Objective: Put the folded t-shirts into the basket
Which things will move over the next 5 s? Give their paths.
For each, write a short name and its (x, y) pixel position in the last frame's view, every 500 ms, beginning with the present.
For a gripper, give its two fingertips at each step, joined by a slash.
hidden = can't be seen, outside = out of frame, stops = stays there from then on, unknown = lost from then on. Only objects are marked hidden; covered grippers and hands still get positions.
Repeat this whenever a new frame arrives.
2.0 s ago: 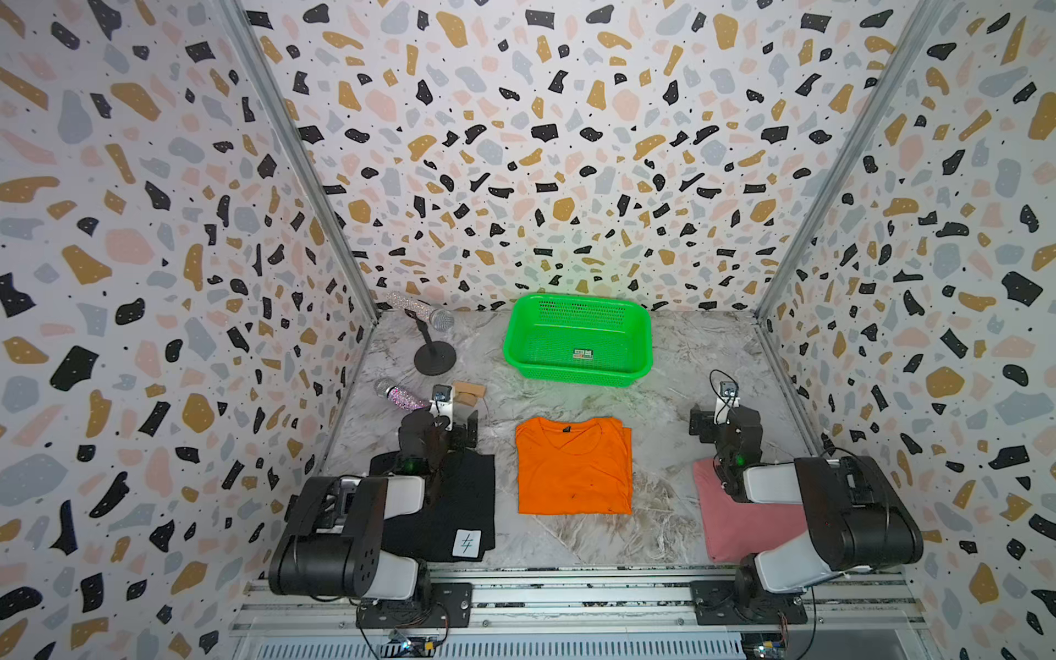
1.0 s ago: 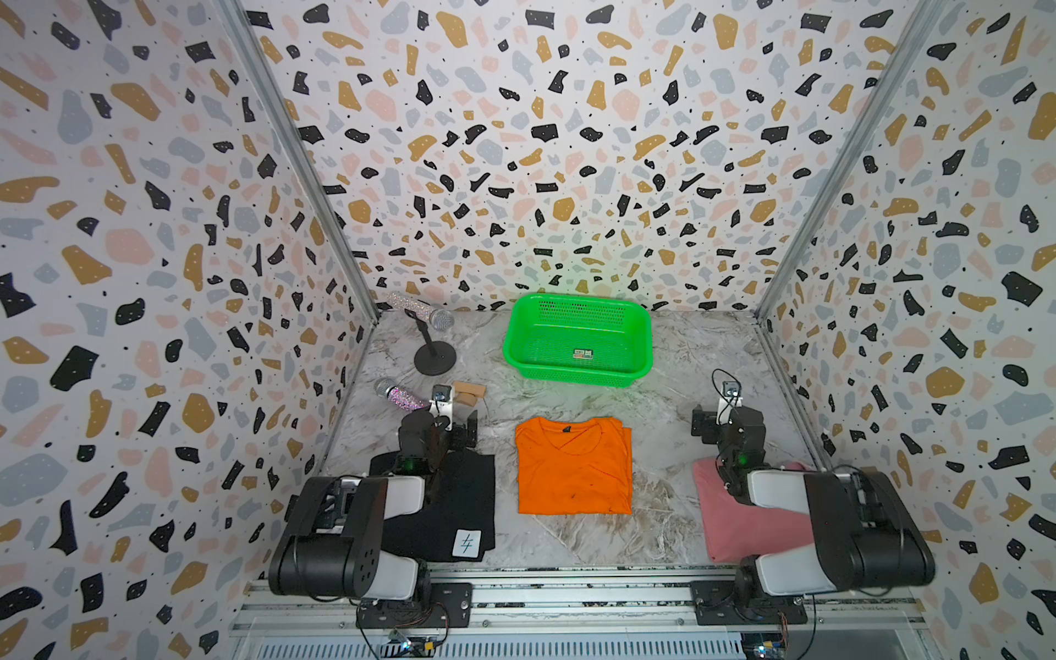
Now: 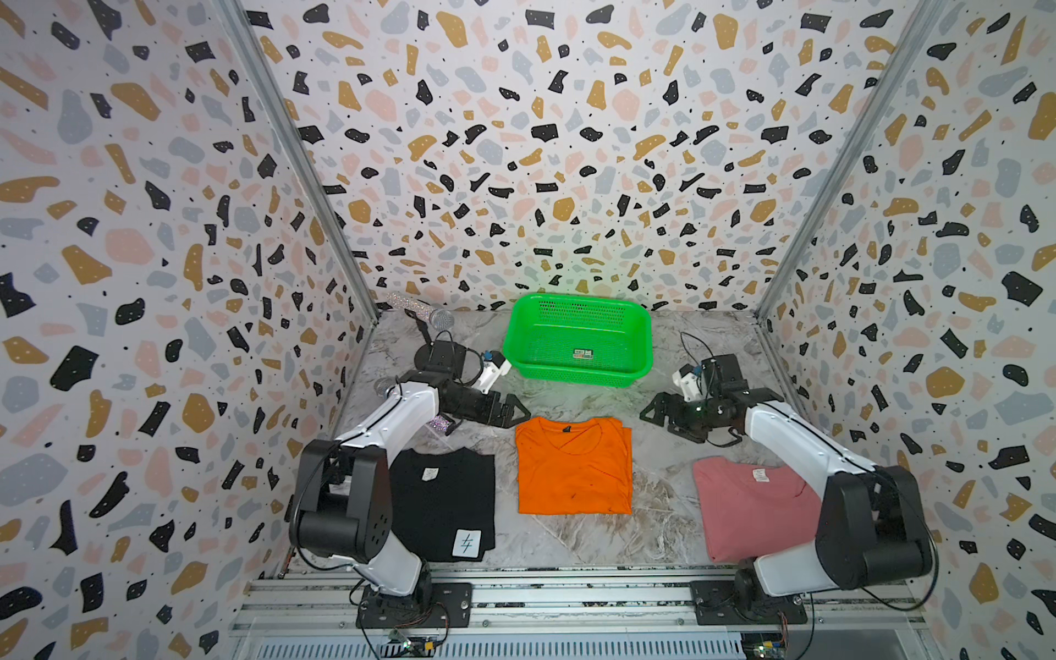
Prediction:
robot's left gripper: (502, 412)/(528, 416) (503, 437)/(533, 432) (513, 441)/(542, 436) (511, 418)/(540, 423) (592, 400)/(600, 431) (609, 403)/(610, 430) (610, 433)/(609, 438) (611, 435)/(611, 438) (612, 426)/(609, 442) (588, 401)/(576, 438) (563, 409)/(546, 446)
robot's right gripper: (642, 415)/(669, 428) (624, 435)/(643, 447) (611, 431)/(623, 443) (619, 440)/(620, 441) (623, 436)/(624, 436) (620, 437)/(621, 436) (617, 439)/(627, 432) (613, 440)/(631, 433) (609, 443)/(611, 442) (610, 436)/(610, 436) (612, 447)/(612, 445)

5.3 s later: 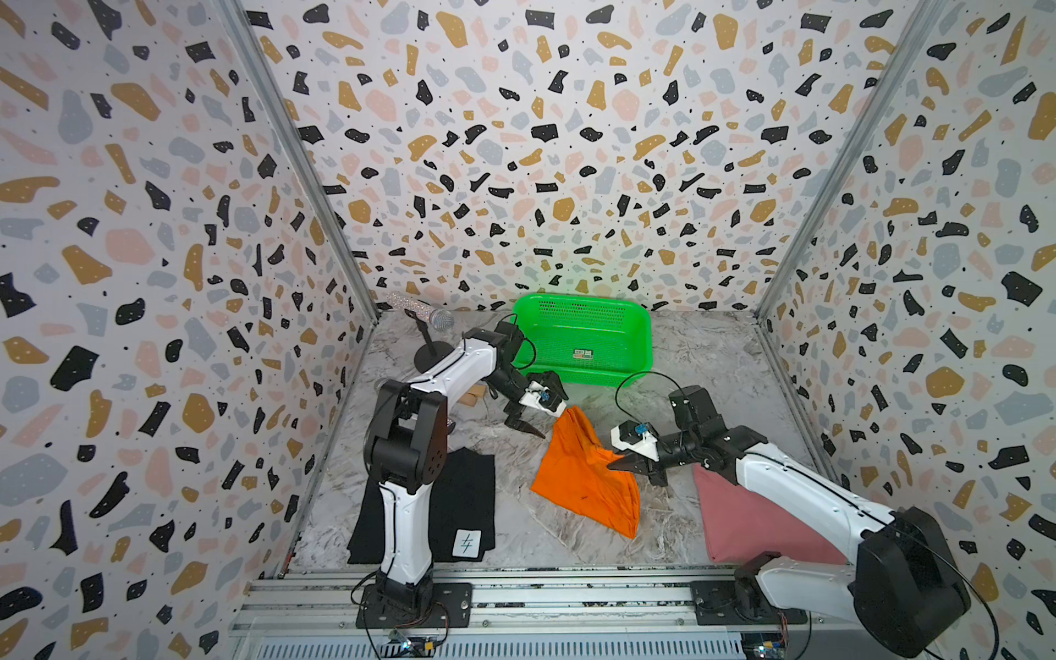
orange t-shirt: (586, 475) (584, 482) (584, 486) (587, 474) (579, 391) (581, 342) (582, 327) (581, 364) (575, 388) (567, 398) (565, 402)
green plastic basket: (579, 338) (579, 338) (579, 338) (579, 338) (579, 338) (579, 338) (579, 341) (577, 352) (574, 371) (573, 386) (571, 386)
robot's left gripper: (567, 401)/(545, 437) (589, 407)/(563, 437) (577, 425)/(563, 436) (556, 428)/(555, 429) (548, 364)/(548, 366) (543, 315)/(543, 316) (546, 304)/(546, 305) (538, 368)/(538, 369) (531, 419)/(530, 420) (527, 387)/(527, 389) (528, 392)/(528, 393)
robot's right gripper: (607, 467)/(607, 464) (606, 481)/(605, 478) (607, 477)/(607, 474) (611, 453)/(612, 450) (607, 384)/(609, 382) (618, 313)/(620, 311) (611, 302)/(613, 300) (611, 359)/(613, 357) (618, 393)/(619, 392) (614, 372)/(616, 371) (610, 388)/(611, 387)

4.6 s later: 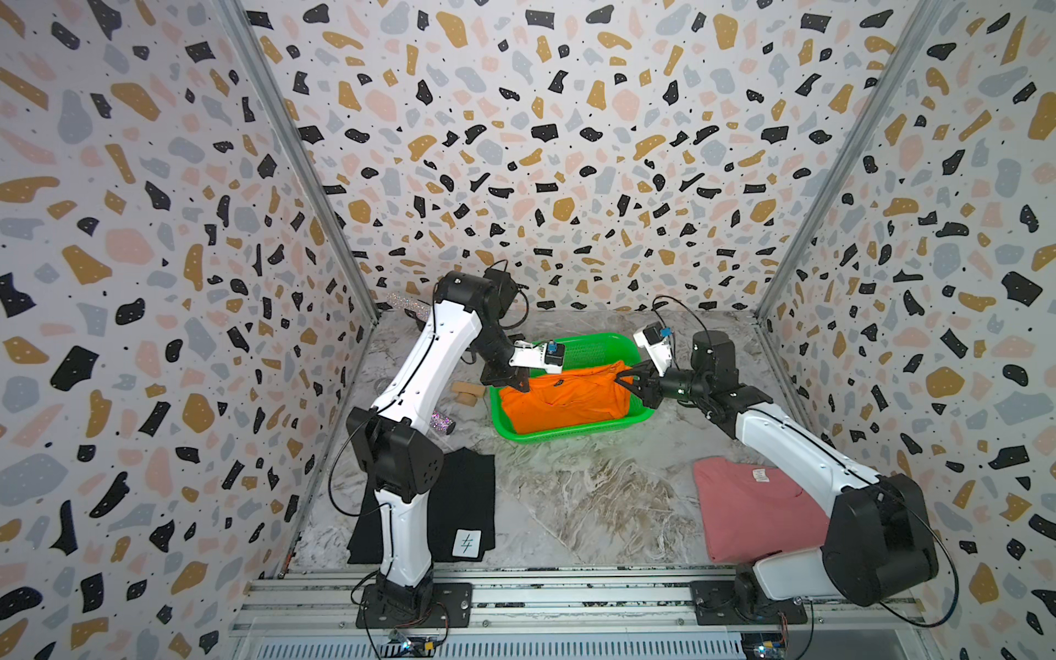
orange t-shirt: (566, 398) (564, 403) (566, 391) (570, 391) (578, 391) (589, 391) (604, 391) stops
green plastic basket: (573, 386) (571, 386) (571, 386) (574, 383) (582, 383) (594, 383) (611, 382) (619, 381) stops
robot's left gripper: (527, 388)/(527, 390) (529, 391)/(529, 392) (533, 359)/(530, 376) (535, 308)/(542, 345) (485, 329)/(517, 357) (419, 365)/(461, 382) (374, 428)/(420, 433) (338, 465)/(384, 458) (346, 481)/(389, 472) (352, 482)/(392, 475) (383, 462)/(408, 468)
robot's right gripper: (614, 376)/(615, 374) (609, 387)/(610, 386) (604, 363)/(610, 361) (623, 352)/(641, 352) (643, 380)/(664, 380) (655, 385)/(668, 383) (670, 372)/(691, 371) (524, 437)/(538, 411) (483, 465)/(492, 441) (486, 474)/(487, 467) (503, 475)/(503, 472)

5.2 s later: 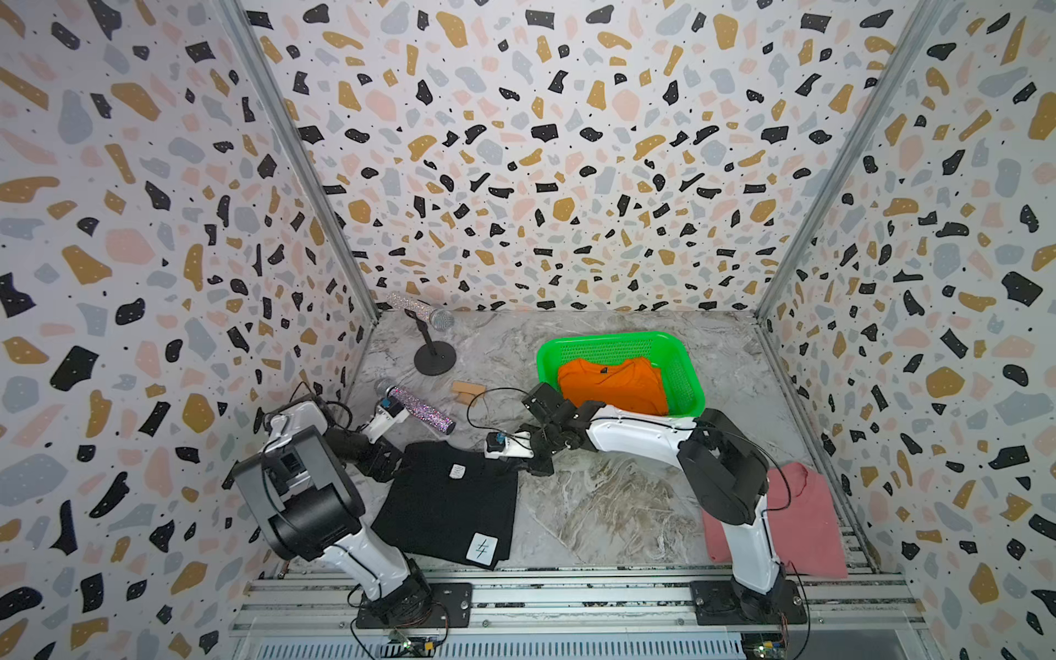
black t-shirt: (449, 503) (450, 504) (450, 507) (451, 511) (452, 515) (481, 492) (548, 436) (600, 395) (618, 389) stops
robot's left gripper: (393, 450)/(413, 468) (427, 428)/(422, 467) (435, 442)/(423, 476) (431, 453)/(419, 478) (438, 465)/(432, 475) (439, 459)/(439, 461) (503, 413)/(503, 414) (584, 362)/(584, 363) (594, 377)/(594, 378) (590, 365)/(590, 377) (574, 327)/(584, 362)
robot's right gripper: (508, 470)/(507, 467) (501, 484)/(499, 481) (495, 490)/(493, 486) (495, 494)/(494, 490) (496, 490)/(494, 487) (523, 451)/(523, 446) (603, 396)/(605, 392) (672, 349)/(674, 346) (667, 358)/(669, 356) (659, 356)/(662, 354) (678, 335)/(710, 328)

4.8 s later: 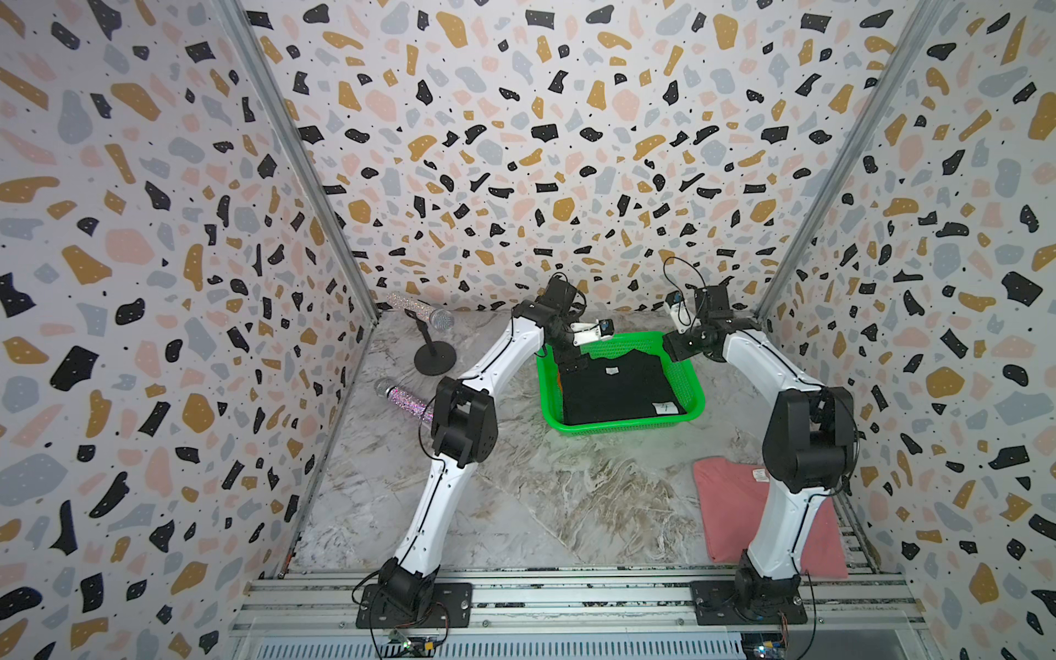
black t-shirt: (620, 386) (620, 386) (620, 386) (618, 384) (608, 377) (599, 369) stops
pink t-shirt: (767, 513) (767, 513) (767, 513) (763, 512) (748, 506) (699, 489) (654, 474) (642, 478) (627, 486) stops
green plastic basket: (620, 381) (620, 381) (620, 381) (618, 380) (608, 373) (599, 365) stops
robot's left gripper: (581, 334)/(588, 368) (544, 298)/(572, 328) (509, 386)/(545, 400) (524, 368)/(547, 373) (531, 342)/(539, 345) (516, 330)/(543, 336) (489, 320)/(524, 327) (496, 419)/(530, 426) (510, 433)/(542, 439) (538, 443)/(569, 457) (555, 440)/(581, 453)
robot's right gripper: (664, 346)/(685, 338) (729, 353)/(778, 363) (696, 441)/(724, 449) (703, 491)/(718, 496) (699, 494)/(708, 497) (630, 470)/(639, 474) (589, 443)/(604, 450) (643, 495)/(658, 497) (587, 508)/(602, 509) (663, 455)/(686, 468) (677, 473)/(693, 488)

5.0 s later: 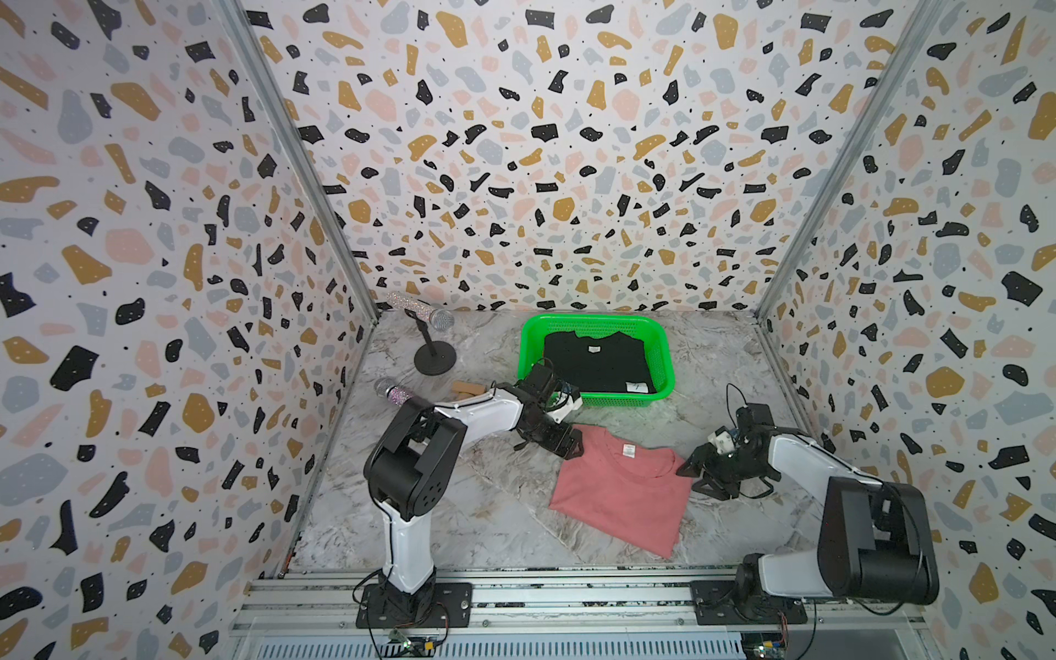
pink t-shirt: (622, 488) (619, 490) (609, 496) (604, 498) (604, 498) (606, 502) (610, 508) (612, 509) (613, 487) (611, 442) (610, 379)
robot's left gripper: (555, 440)/(581, 453) (571, 445)/(579, 447) (559, 468)/(560, 468) (541, 454)/(562, 461) (548, 443)/(562, 446) (554, 453)/(564, 455) (556, 461)/(566, 464) (560, 468)/(560, 468) (554, 461)/(555, 461) (562, 421)/(563, 421) (554, 353)/(555, 354)
robot's right gripper: (677, 473)/(693, 488) (672, 478)/(678, 485) (674, 460)/(691, 474) (663, 460)/(680, 472) (667, 446)/(684, 458) (665, 451)/(683, 464) (653, 469)/(669, 485) (643, 464)/(652, 478) (647, 444)/(648, 445) (653, 413)/(654, 414) (664, 353)/(664, 353)

